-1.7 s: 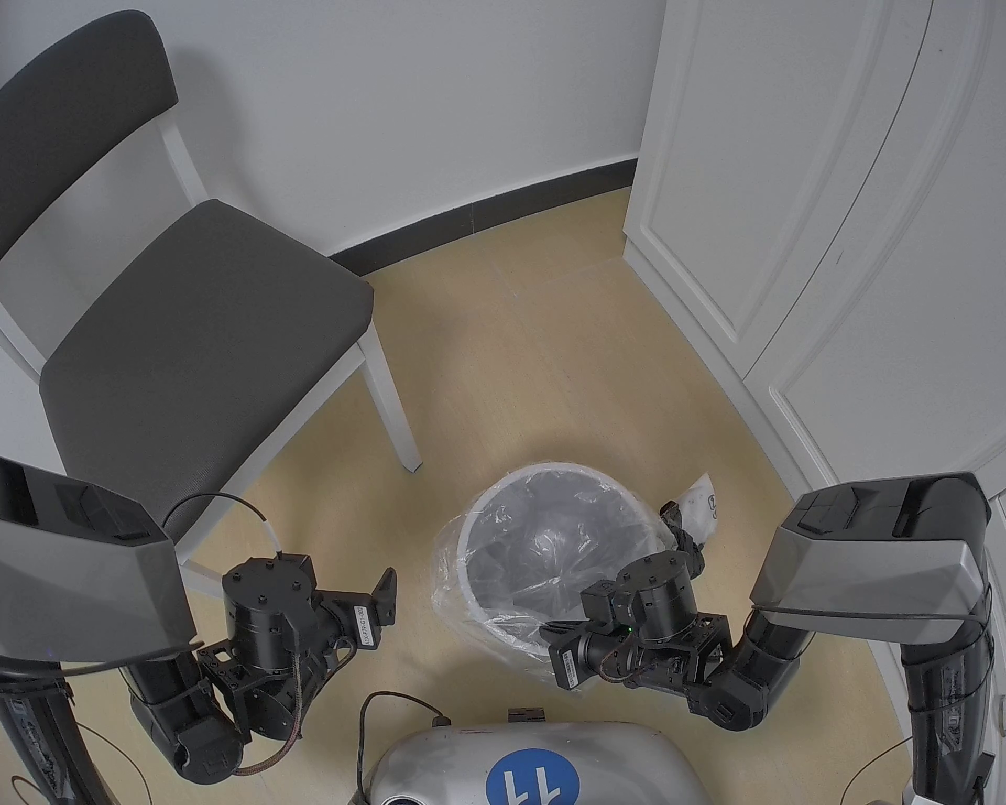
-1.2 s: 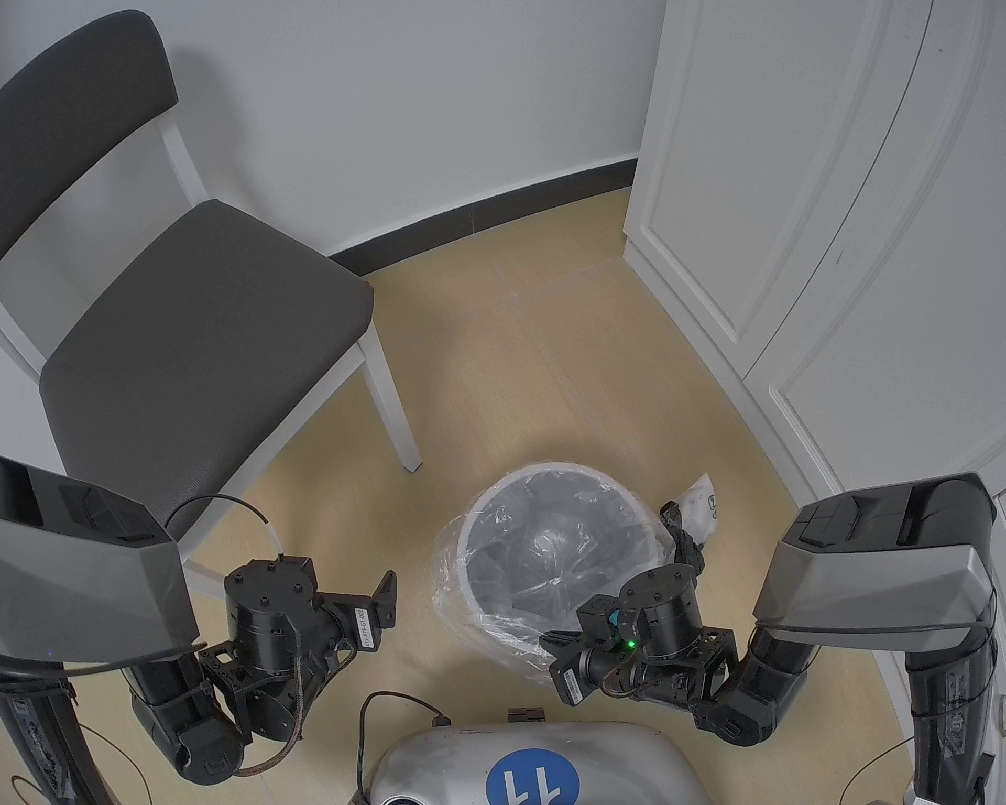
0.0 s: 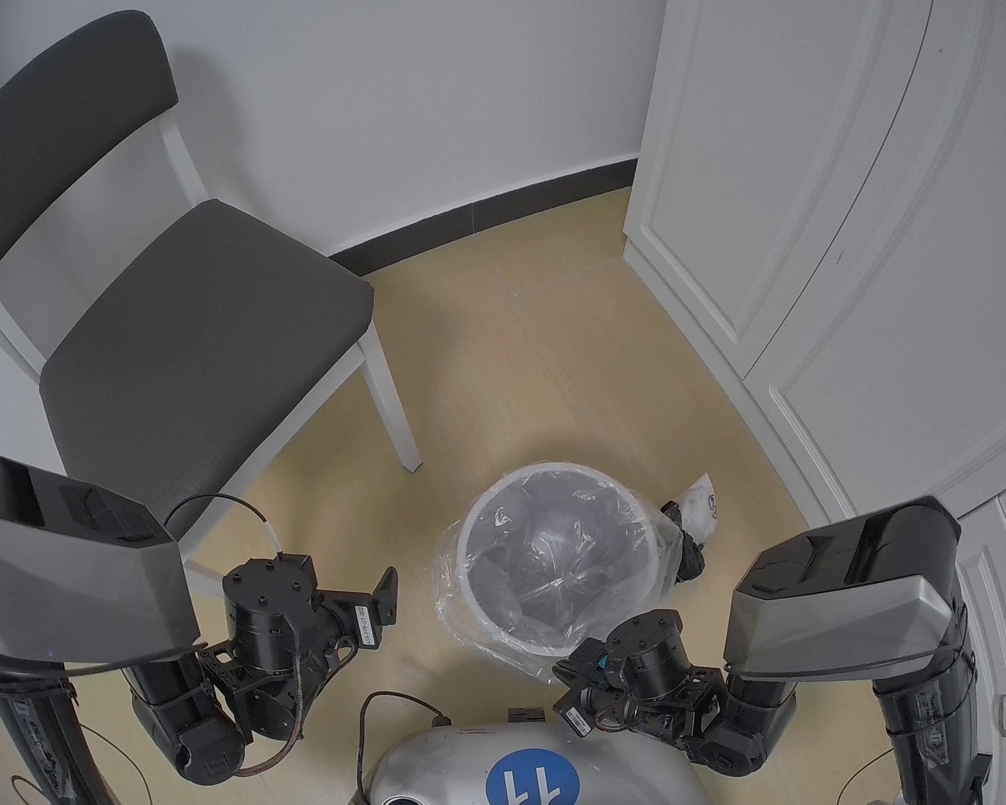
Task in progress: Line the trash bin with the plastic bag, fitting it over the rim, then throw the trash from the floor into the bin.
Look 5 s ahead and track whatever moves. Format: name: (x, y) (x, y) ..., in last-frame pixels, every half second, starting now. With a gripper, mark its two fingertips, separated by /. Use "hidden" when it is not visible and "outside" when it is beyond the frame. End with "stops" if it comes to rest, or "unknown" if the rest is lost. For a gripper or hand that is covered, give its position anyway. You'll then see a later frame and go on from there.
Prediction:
robot's right gripper: (558, 669)/(561, 666) (547, 681)/(568, 659) (534, 709)/(589, 649) (543, 705)/(600, 637) (624, 665)/(680, 600) (640, 635)/(695, 580) (609, 623)/(661, 572) (641, 604)/(644, 602) (640, 602)/(642, 599) (636, 603)/(648, 589) (631, 629)/(677, 574)

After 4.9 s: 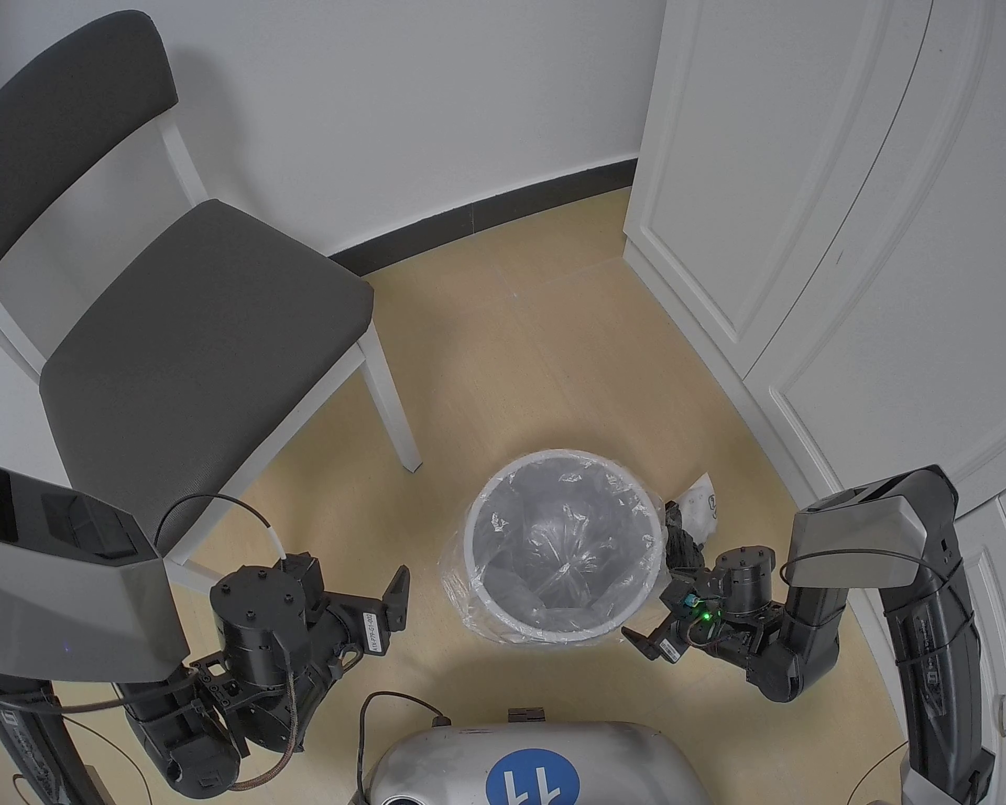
crumpled black plastic: (679, 544) (679, 544) (679, 544) (679, 544) (679, 544) (679, 544) (679, 544) (678, 543) (677, 543) (680, 543) (694, 525)
robot's left gripper: (309, 562)/(402, 575) (309, 570)/(403, 585) (308, 584)/(399, 598) (280, 581)/(371, 589) (247, 566)/(336, 567) (241, 567)/(331, 567) (241, 567)/(330, 568) (241, 567)/(330, 568) (238, 567)/(328, 567) (237, 565)/(326, 565) (231, 560)/(321, 557)
robot's right gripper: (628, 630)/(673, 575) (652, 647)/(699, 589) (710, 604)/(760, 552) (726, 553)/(779, 530) (701, 495)/(748, 512) (668, 503)/(715, 520) (664, 516)/(710, 539) (658, 528)/(704, 554) (676, 539)/(679, 540) (691, 537)/(693, 539) (710, 510)/(712, 511)

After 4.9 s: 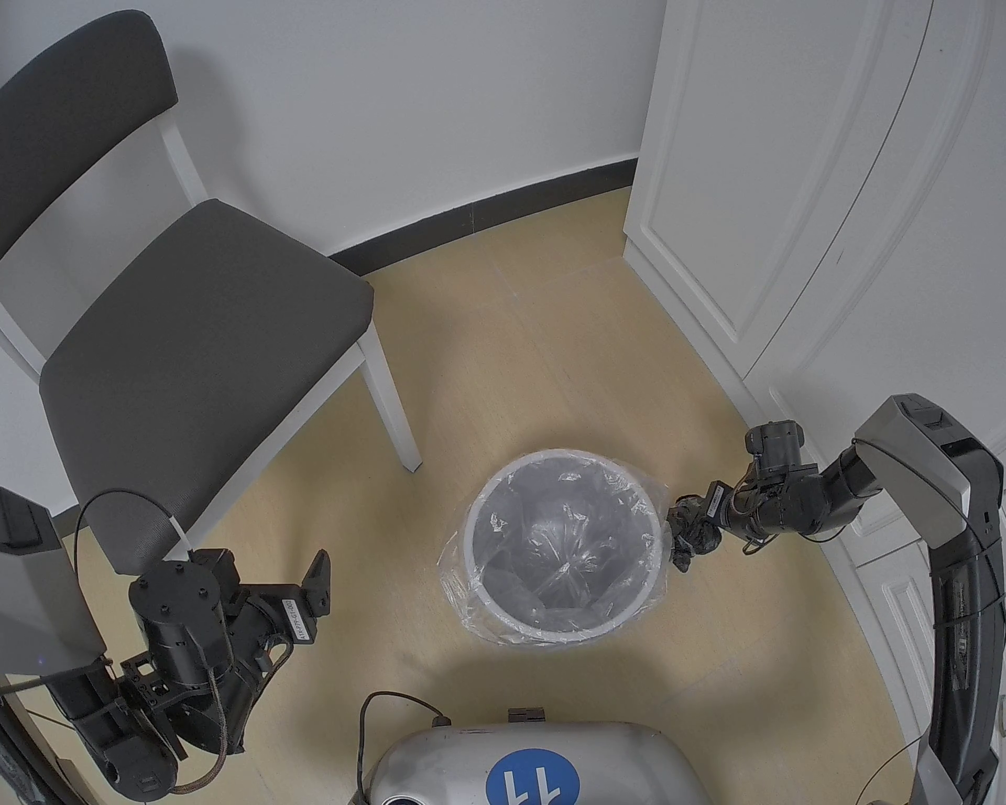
crumpled black plastic: (692, 531) (703, 497) (693, 464) (699, 437) (704, 444) (697, 454) (686, 469) (658, 500) (628, 530) (606, 541) (585, 551)
white paper wrapper: hidden hidden (720, 442) (730, 417) (740, 417) (738, 421) (728, 428) (703, 453) (675, 479) (655, 492) (635, 504)
robot's left gripper: (233, 561)/(322, 559) (227, 559)/(316, 554) (209, 551)/(299, 548) (203, 510)/(297, 510) (187, 424)/(283, 423) (100, 375)/(184, 379) (64, 359)/(141, 359) (58, 358)/(135, 357) stops
robot's right gripper: (706, 517)/(709, 518) (724, 482)/(727, 483) (717, 446)/(720, 447) (721, 416)/(724, 417) (728, 422)/(732, 422) (731, 419)/(735, 419) (717, 442)/(721, 441) (695, 468)/(699, 467) (654, 510)/(658, 508) (624, 516)/(629, 515) (612, 524)/(617, 523)

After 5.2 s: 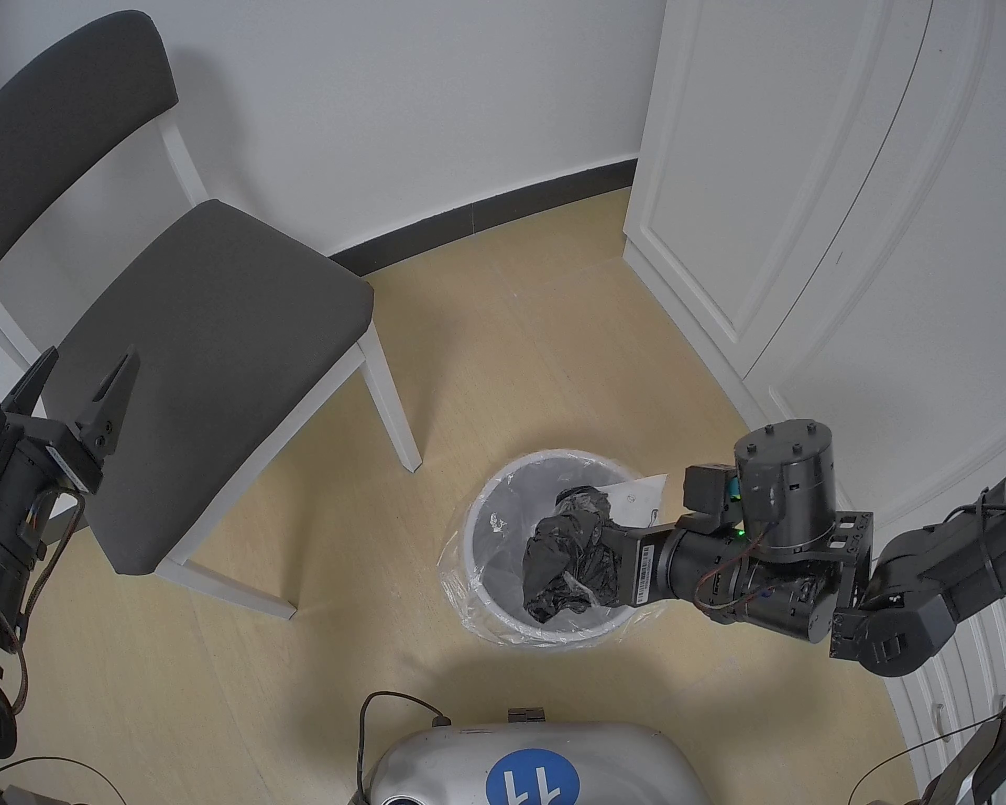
crumpled black plastic: (577, 555) (555, 570) (537, 564) (528, 558) (530, 565) (531, 580) stops
white paper wrapper: (627, 509) (612, 533) (597, 539) (589, 541) (585, 547) (578, 560) stops
robot's left gripper: (57, 357)/(133, 356) (56, 357)/(133, 356) (56, 357)/(133, 356) (56, 357)/(133, 356) (56, 357)/(132, 356) (55, 358)/(132, 356) (47, 367)/(123, 367) (0, 399)/(67, 408) outside outside outside
robot's right gripper: (606, 536)/(610, 535) (569, 535)/(573, 535) (557, 542)/(561, 543) (557, 544)/(561, 545) (551, 538)/(578, 545) (551, 522)/(617, 534) (606, 483)/(680, 471) (743, 353)/(817, 346) (935, 278)/(986, 292) outside outside

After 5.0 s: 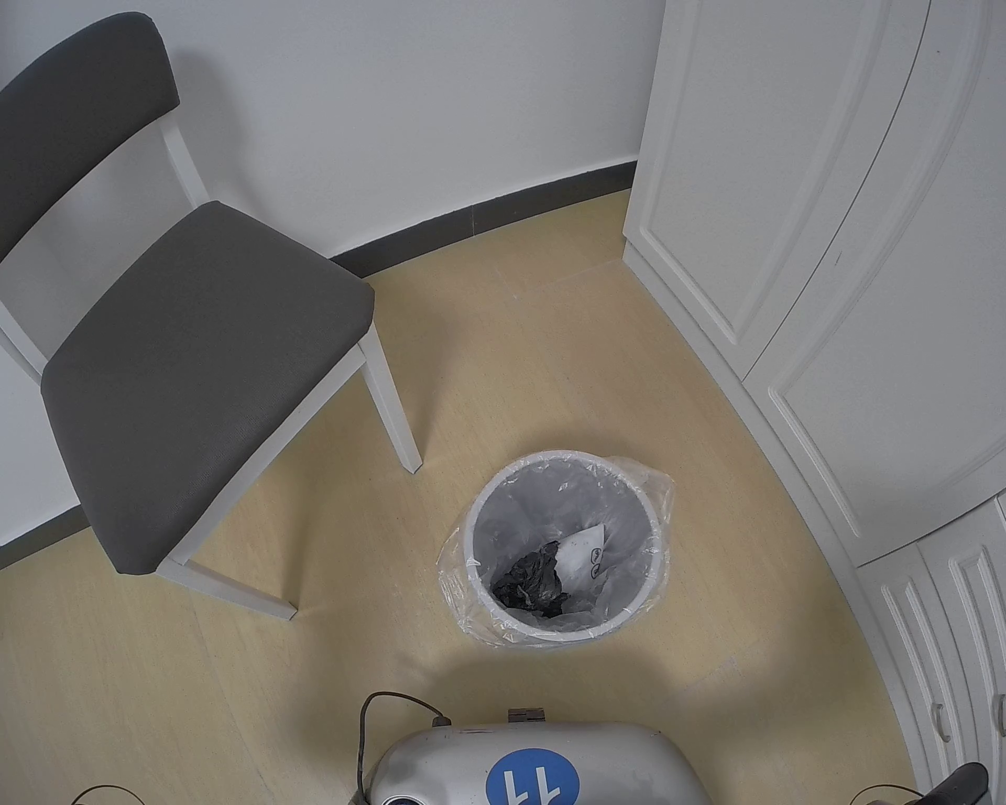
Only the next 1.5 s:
robot's left gripper: outside outside outside/(57, 664) (19, 665)/(82, 684)
robot's right gripper: outside outside (988, 633)/outside (956, 665)/outside

